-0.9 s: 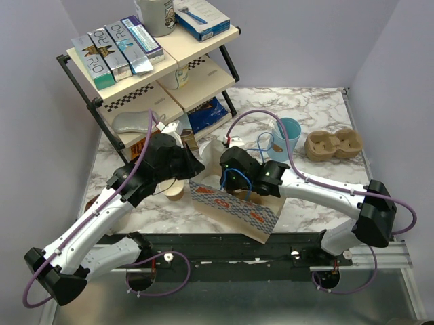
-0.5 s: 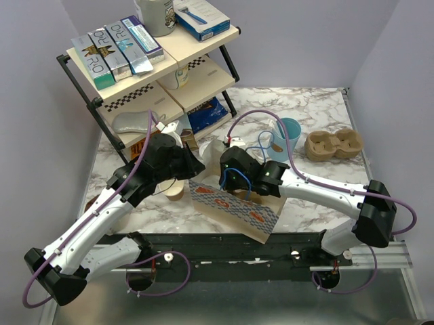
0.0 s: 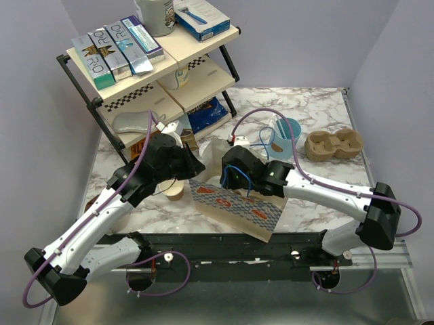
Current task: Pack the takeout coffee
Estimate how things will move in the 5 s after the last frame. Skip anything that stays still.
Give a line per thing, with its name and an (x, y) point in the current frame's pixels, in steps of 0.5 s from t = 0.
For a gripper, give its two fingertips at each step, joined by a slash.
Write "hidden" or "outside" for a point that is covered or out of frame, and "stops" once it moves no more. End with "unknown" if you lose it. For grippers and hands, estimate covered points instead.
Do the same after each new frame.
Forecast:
white wrapped straw: (281, 129) (281, 129) hidden (281, 129) (281, 129) (281, 129) (281, 129) (281, 129) (281, 129) (281, 129) (280, 119)
robot's left gripper: (203, 166)/(205, 166) (204, 167)/(206, 167) (203, 168)/(207, 168) (194, 168)/(215, 166) (188, 157)/(210, 156) (177, 144)/(200, 141) (167, 143)/(191, 138) stops
robot's right gripper: (221, 181)/(229, 179) (221, 166)/(229, 164) (225, 137)/(235, 134) (269, 101)/(294, 98) (296, 86)/(325, 87) (281, 102)/(301, 99) (271, 110)/(281, 105) (267, 115)/(275, 111) (265, 117)/(271, 115) (271, 115)/(271, 115) (283, 96)/(283, 96)

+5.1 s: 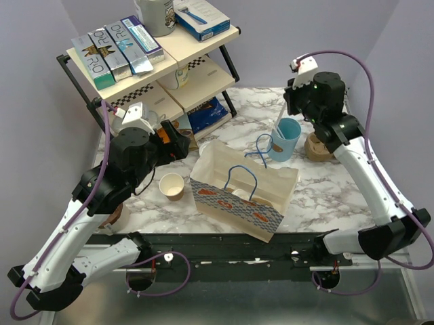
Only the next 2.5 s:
white wrapped straw: (280, 118) (329, 129) (298, 147) hidden hidden hidden
robot's left gripper: (164, 144)/(189, 139) (168, 147)/(192, 142) (171, 150)/(194, 146) (172, 152)/(195, 149) (171, 156)/(194, 152) (162, 157)/(186, 150)
robot's right gripper: (285, 94)/(285, 94) (320, 85)/(320, 85) (303, 119)/(303, 119) (284, 144)/(284, 144) (307, 120)/(332, 123) (326, 133)/(352, 144)

